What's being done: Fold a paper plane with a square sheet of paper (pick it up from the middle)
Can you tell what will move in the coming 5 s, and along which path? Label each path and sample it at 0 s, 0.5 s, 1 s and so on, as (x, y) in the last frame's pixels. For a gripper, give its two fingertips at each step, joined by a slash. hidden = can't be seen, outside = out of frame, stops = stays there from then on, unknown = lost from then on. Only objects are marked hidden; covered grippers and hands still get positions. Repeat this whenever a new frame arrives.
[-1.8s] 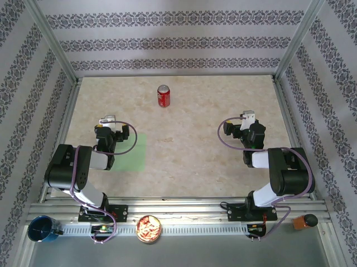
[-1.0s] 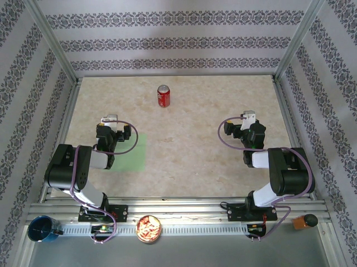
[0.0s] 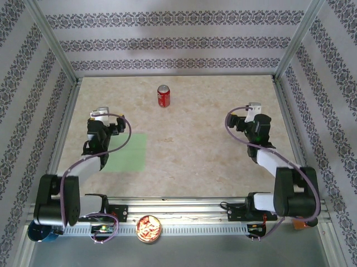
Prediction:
green square paper: (125, 152) (125, 152) (125, 153) (135, 153) (157, 152) (164, 152) (168, 152) (167, 153) (165, 155) stops
robot's left gripper: (99, 117)/(119, 115) (100, 128)/(119, 122) (117, 151)/(132, 143) (125, 157)/(141, 151) (157, 154)/(174, 153) (164, 143)/(182, 148) (162, 145)/(178, 151) (159, 150)/(176, 151) (156, 147)/(174, 146) (150, 150)/(169, 149) (153, 151)/(171, 150)
robot's right gripper: (231, 113)/(250, 113) (229, 115)/(244, 121) (208, 131)/(221, 136) (211, 135)/(226, 141) (220, 135)/(231, 143) (201, 150)/(214, 154) (207, 148)/(221, 155) (210, 149)/(224, 157) (205, 149)/(219, 156) (191, 152)/(206, 155) (189, 154)/(204, 157)

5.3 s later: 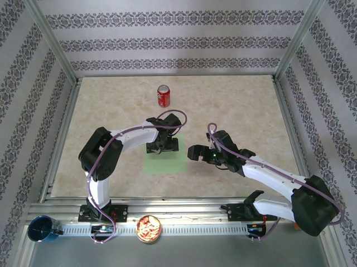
green square paper: (165, 155) (165, 155) (165, 154) (165, 154) (166, 154) (168, 154) (174, 153) (184, 150) (184, 151) (183, 153) (178, 154)
robot's left gripper: (154, 150)/(172, 149) (154, 152)/(172, 151) (155, 152)/(172, 152) (156, 152)/(171, 151) (157, 152)/(170, 151) (161, 152)/(171, 151) (170, 151)/(176, 150) (180, 145)/(185, 143) (179, 147)/(184, 144) (176, 151)/(181, 148) (168, 152)/(176, 149)
robot's right gripper: (189, 153)/(205, 156) (189, 153)/(205, 156) (189, 153)/(205, 156) (190, 152)/(206, 155) (194, 149)/(209, 153) (199, 149)/(215, 154) (199, 149)/(215, 154) (208, 148)/(224, 156) (199, 150)/(212, 156) (192, 150)/(206, 157) (188, 150)/(202, 155)

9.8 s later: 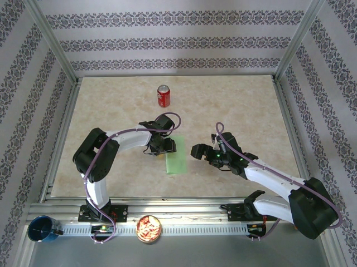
robot's left gripper: (162, 154)/(172, 152) (162, 154)/(172, 152) (162, 154)/(172, 153) (162, 154)/(172, 153) (163, 153)/(172, 152) (159, 148)/(167, 146) (175, 148)/(175, 148) (175, 150)/(175, 150) (170, 157)/(170, 157) (172, 153)/(173, 153) (174, 161)/(174, 161)
robot's right gripper: (192, 152)/(204, 158) (194, 154)/(197, 156) (182, 150)/(182, 151) (177, 153)/(178, 153) (178, 155)/(179, 155) (181, 154)/(181, 154) stops

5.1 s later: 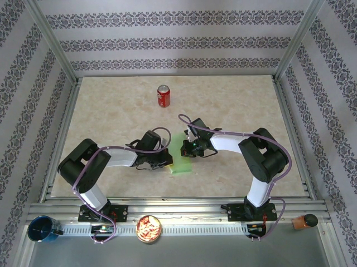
robot's left gripper: (172, 163)/(173, 163) (171, 163)/(171, 163) (176, 168)/(176, 168) (169, 176)/(170, 176) (176, 161)/(176, 161) (173, 170)/(173, 170) (169, 169)/(169, 169) (174, 150)/(174, 150) (173, 151)/(173, 151) (171, 148)/(171, 148) (171, 146)/(171, 146)

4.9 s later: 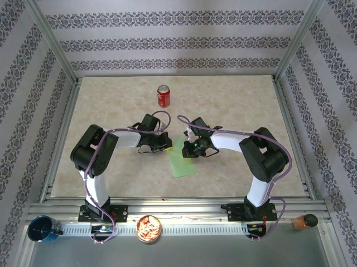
robot's left gripper: (172, 146)/(172, 146) (171, 146)/(171, 146) (167, 143)/(167, 143) (165, 141)/(165, 141) (161, 135)/(161, 135) (174, 147)/(174, 147) (173, 149)/(173, 149) (167, 141)/(167, 141) (166, 139)/(166, 139) (164, 134)/(164, 134) (170, 143)/(170, 142)

